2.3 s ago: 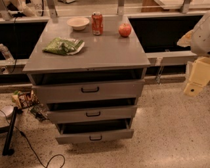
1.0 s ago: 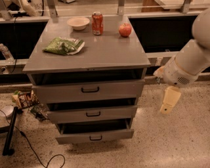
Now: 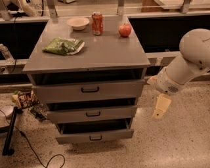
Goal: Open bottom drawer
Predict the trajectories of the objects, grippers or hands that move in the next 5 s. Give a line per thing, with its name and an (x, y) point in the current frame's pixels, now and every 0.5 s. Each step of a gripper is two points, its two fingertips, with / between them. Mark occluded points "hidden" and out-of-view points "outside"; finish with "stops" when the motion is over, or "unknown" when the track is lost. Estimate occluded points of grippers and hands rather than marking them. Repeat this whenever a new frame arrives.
robot gripper with yellow fingers: (148, 82)/(156, 118) (146, 96)/(152, 131) (143, 102)/(147, 136) (138, 104)/(142, 136) (134, 109)/(138, 138) (130, 114)/(135, 142) (129, 117)/(134, 144) (124, 119)/(130, 145) (120, 121)/(125, 146) (118, 124)/(122, 148) (117, 127)/(119, 147)

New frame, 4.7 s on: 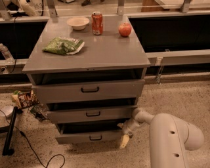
grey drawer with black handle: (95, 131) (95, 131) (95, 132) (95, 135) (95, 138) stops
robot gripper with yellow fingers: (117, 125)/(121, 148) (117, 127)/(118, 146) (118, 132)/(118, 145) (120, 137)/(120, 145) (121, 142)/(122, 145) (120, 138)/(121, 141) (118, 134)/(119, 136) (114, 133)/(116, 135) (111, 133)/(112, 136) (109, 136)/(110, 139) (110, 141)/(111, 143)

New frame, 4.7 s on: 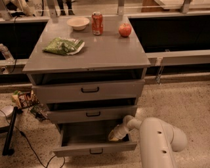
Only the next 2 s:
grey drawer with black handle: (95, 138) (95, 140) (95, 142) (95, 143) (95, 144)
robot gripper with yellow fingers: (108, 138)/(110, 140) (110, 142)/(111, 144) (111, 144)/(112, 146) (111, 145)/(112, 147) (111, 145)/(113, 148)

